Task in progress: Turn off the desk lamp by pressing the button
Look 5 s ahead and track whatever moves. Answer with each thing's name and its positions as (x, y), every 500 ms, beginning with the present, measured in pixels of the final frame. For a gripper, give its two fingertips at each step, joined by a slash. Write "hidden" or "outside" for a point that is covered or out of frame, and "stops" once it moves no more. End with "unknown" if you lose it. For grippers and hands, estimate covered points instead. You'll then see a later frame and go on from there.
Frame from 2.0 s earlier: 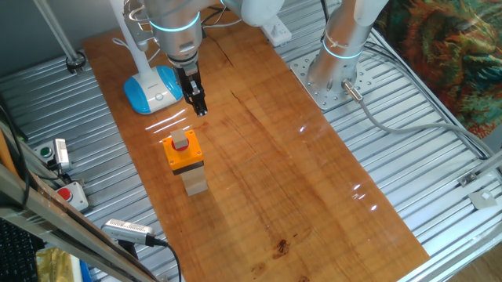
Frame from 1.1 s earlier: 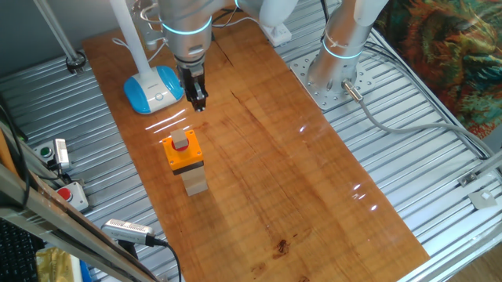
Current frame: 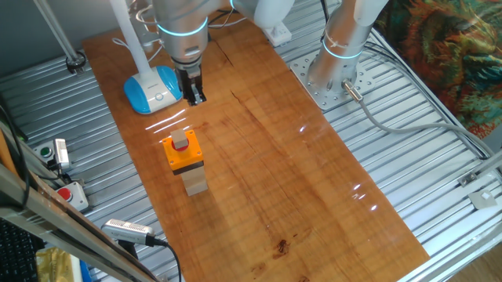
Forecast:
gripper: (192, 104)/(192, 104) (184, 103)/(184, 103) (167, 98)/(167, 98) (158, 96)/(158, 96) stops

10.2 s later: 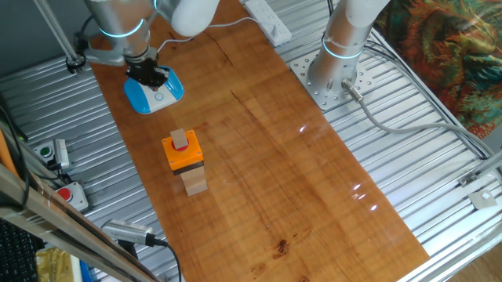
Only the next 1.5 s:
gripper: (156, 89)/(156, 89) (159, 94)/(159, 94) (165, 101)/(165, 101) (170, 105)/(170, 105)

